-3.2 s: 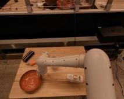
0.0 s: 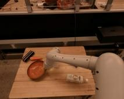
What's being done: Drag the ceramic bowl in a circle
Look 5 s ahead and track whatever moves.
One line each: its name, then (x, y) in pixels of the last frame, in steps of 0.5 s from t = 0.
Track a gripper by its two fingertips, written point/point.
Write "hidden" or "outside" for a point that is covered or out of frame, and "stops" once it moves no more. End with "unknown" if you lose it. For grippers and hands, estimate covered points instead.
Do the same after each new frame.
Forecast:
orange ceramic bowl: (36, 70) (38, 70) (39, 70) (37, 76) (31, 83) (27, 80) (27, 75) (34, 73) (35, 81) (28, 85) (24, 80)
robot's right gripper: (45, 70)/(44, 70) (46, 70)/(46, 70) (48, 70)/(47, 70) (48, 76)/(47, 76) (40, 82)/(39, 82) (33, 79)/(32, 79) (36, 73)/(35, 73) (43, 73)/(42, 73) (46, 81)/(46, 81) (37, 83)/(37, 83) (33, 78)/(32, 78)

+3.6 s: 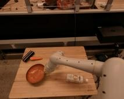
orange ceramic bowl: (36, 74) (35, 83) (26, 85) (25, 78) (32, 77) (40, 79) (32, 85) (22, 87) (24, 77) (32, 71) (37, 76)
robot's right gripper: (45, 74)/(44, 74) (46, 82)/(45, 82) (35, 83)/(34, 83) (33, 76)/(33, 76) (43, 73)/(42, 73) (49, 79)/(49, 79) (43, 83)/(42, 83) (31, 84)/(30, 84) (34, 75)/(33, 75) (41, 72)/(40, 72) (47, 78)/(47, 77)

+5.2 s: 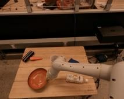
orange ceramic bowl: (38, 79) (29, 85) (24, 81) (30, 79) (35, 77) (32, 80) (26, 85) (28, 77) (35, 72) (39, 74) (38, 76)
robot's right gripper: (47, 81)/(46, 80) (38, 83)/(37, 83) (35, 78)/(34, 78) (41, 74)/(40, 74) (45, 77)/(44, 77) (43, 83)/(42, 83) (36, 82)/(35, 82) (37, 75)/(36, 75) (44, 73)/(43, 72) (49, 75)/(48, 75) (45, 81)/(45, 80)

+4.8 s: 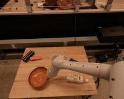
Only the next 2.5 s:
orange ceramic bowl: (38, 77) (38, 75) (37, 73) (36, 72) (38, 78) (31, 83)
robot's right gripper: (47, 79)/(46, 79) (41, 80)/(40, 79) (41, 74)/(40, 74) (46, 72)/(45, 72) (47, 80)/(46, 79) (40, 83)/(39, 83)

